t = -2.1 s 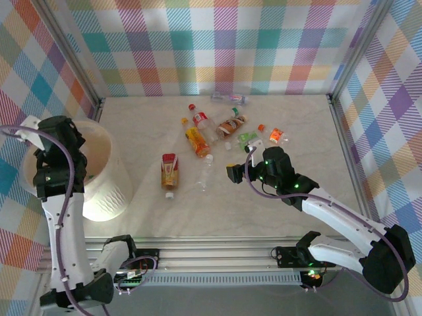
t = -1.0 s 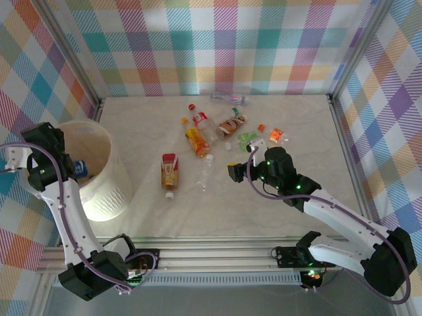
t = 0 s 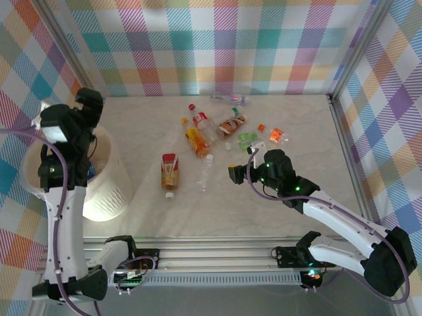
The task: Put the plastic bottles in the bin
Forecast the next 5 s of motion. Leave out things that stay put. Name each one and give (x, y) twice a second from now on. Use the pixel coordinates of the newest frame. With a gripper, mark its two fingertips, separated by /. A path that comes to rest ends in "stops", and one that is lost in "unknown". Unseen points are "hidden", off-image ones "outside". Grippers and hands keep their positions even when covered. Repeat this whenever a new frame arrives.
tea bottle with red and gold label: (169, 175) (169, 175) (169, 175) (169, 175) (169, 175) (169, 175) (169, 175) (170, 175) (169, 169) (166, 159) (154, 134)
robot's left gripper: (83, 120)/(92, 94) (150, 103)/(175, 91) (183, 122)/(210, 121) (177, 153)/(201, 152) (157, 165)/(180, 162) (159, 165)/(181, 163) (161, 171)/(180, 169) (164, 170)/(178, 169) (162, 165)/(176, 163) (159, 152)/(173, 149) (146, 125)/(162, 122)
robot's right gripper: (231, 166)/(251, 156) (231, 165)/(252, 156) (233, 163)/(254, 156) (234, 164)/(256, 158) (234, 165)/(256, 159) (233, 166)/(254, 160) (231, 168)/(252, 161) (230, 169)/(250, 161) (224, 174)/(241, 164) (218, 178)/(233, 166) (219, 174)/(236, 163)

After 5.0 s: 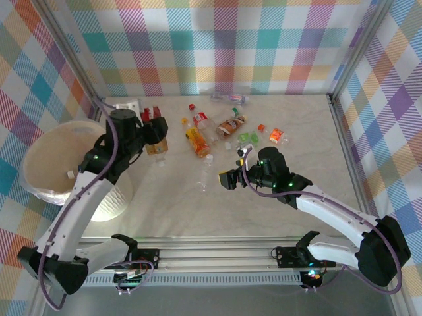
tea bottle with red and gold label: (154, 134) (115, 116) (67, 137) (58, 155) (70, 167) (77, 173) (85, 177) (90, 176) hidden (91, 175) (91, 175)
robot's left gripper: (146, 125)/(161, 121) (98, 105)/(118, 99) (34, 122)/(54, 109) (40, 158)/(56, 144) (55, 171)/(68, 156) (53, 181)/(69, 158) (55, 172)/(73, 147) (78, 143)/(96, 121) (141, 122)/(164, 111) (177, 132)/(202, 128) (186, 142)/(209, 135)
robot's right gripper: (219, 174)/(236, 163) (219, 174)/(236, 163) (219, 174)/(235, 163) (219, 173)/(236, 161) (220, 172)/(237, 161) (220, 172)/(237, 161) (222, 168)/(241, 160) (227, 163)/(248, 158) (239, 159)/(261, 159) (264, 147)/(284, 152) (274, 131)/(295, 128)

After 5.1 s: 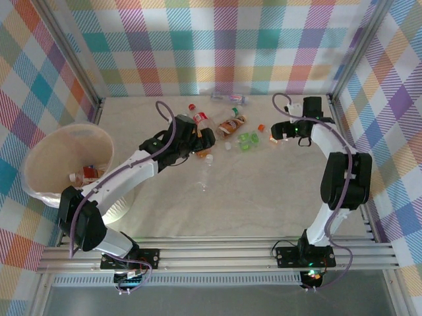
small clear bottle with orange cap and label: (274, 134) (274, 134) (273, 134) (274, 133) (276, 130) (269, 137) (255, 141) (241, 142) (238, 142) (230, 142) (197, 141)
robot's left gripper: (187, 144)/(209, 137) (181, 152)/(202, 142) (179, 150)/(200, 140) (182, 149)/(203, 139) (188, 146)/(208, 137) (209, 148)/(229, 143) (228, 149)/(246, 147) (234, 146)/(249, 143) (242, 140)/(251, 138) (237, 139)/(246, 137) (205, 135)/(216, 133)
robot's right gripper: (275, 131)/(295, 127) (279, 134)/(294, 124) (277, 143)/(289, 134) (278, 147)/(287, 141) (279, 140)/(291, 136) (266, 146)/(276, 148) (250, 157)/(258, 159) (236, 158)/(242, 158) (233, 159)/(238, 157) (232, 161)/(240, 157) (239, 156)/(253, 149)

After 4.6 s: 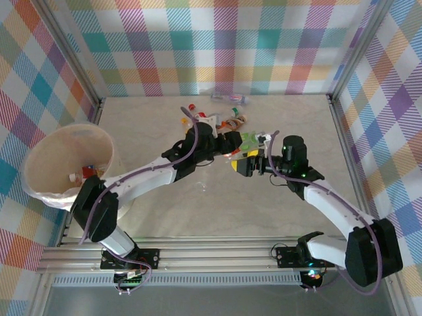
small clear bottle with orange cap and label: (228, 142) (189, 141) (155, 141) (134, 146) (113, 151) (96, 155) hidden hidden hidden hidden (102, 163)
robot's left gripper: (231, 139)/(241, 137) (195, 133)/(208, 132) (138, 119)/(154, 115) (63, 131)/(77, 120) (56, 150)/(66, 137) (76, 152)/(87, 135) (76, 153)/(89, 132) (89, 137)/(113, 118) (155, 124)/(184, 120) (193, 151)/(219, 151) (196, 169)/(218, 170)
robot's right gripper: (233, 162)/(242, 156) (240, 156)/(255, 150) (240, 155)/(256, 149) (240, 154)/(256, 148) (241, 156)/(256, 149) (241, 156)/(256, 149) (243, 153)/(260, 150) (245, 154)/(263, 152) (246, 156)/(264, 154) (247, 158)/(265, 158) (248, 158)/(266, 159)

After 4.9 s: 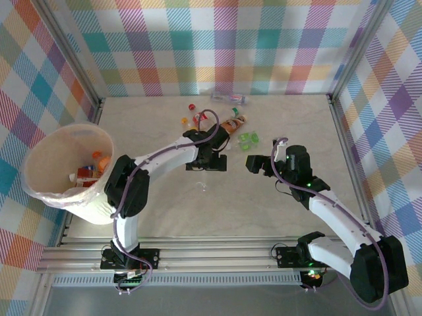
clear unlabelled bottle with white cap: (205, 173) (205, 173) (206, 172) (209, 166) (202, 152) (168, 139) hidden hidden hidden hidden hidden
robot's left gripper: (195, 166)/(219, 167) (199, 175)/(215, 177) (200, 175)/(213, 176) (204, 170)/(217, 171) (200, 149)/(213, 148) (170, 131)/(184, 129) (116, 123)/(134, 118) (61, 146)/(78, 136) (36, 176)/(49, 164) (32, 185)/(51, 164) (37, 179)/(60, 154)
robot's right gripper: (248, 158)/(266, 158) (248, 159)/(267, 159) (243, 164)/(259, 160) (236, 171)/(248, 162) (232, 173)/(244, 162) (227, 171)/(239, 160) (228, 167)/(241, 157) (227, 167)/(241, 157) (227, 165)/(240, 154) (227, 166)/(240, 155) (230, 161)/(246, 152)

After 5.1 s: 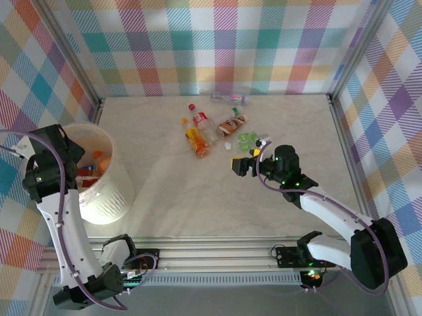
clear bottle with green label: (244, 141) (244, 141) (244, 141) (244, 141) (244, 141) (244, 142) (243, 138) (242, 135) (239, 134) (235, 135) (231, 135)
robot's left gripper: (42, 176)/(64, 150) (86, 145)/(104, 124) (137, 126)/(158, 113) (167, 123)/(190, 115) (168, 125)/(191, 119) (167, 127)/(190, 121) (172, 128)/(195, 123) (184, 126)/(205, 122) (209, 131)/(226, 129) (219, 132)/(233, 128) (230, 131)/(237, 128)
robot's right gripper: (232, 159)/(249, 152) (239, 154)/(258, 152) (246, 147)/(266, 142) (247, 139)/(260, 124) (248, 144)/(253, 126) (252, 146)/(253, 130) (253, 149)/(255, 139) (248, 147)/(254, 138) (237, 147)/(242, 144) (234, 148)/(236, 147) (232, 145)/(234, 145)

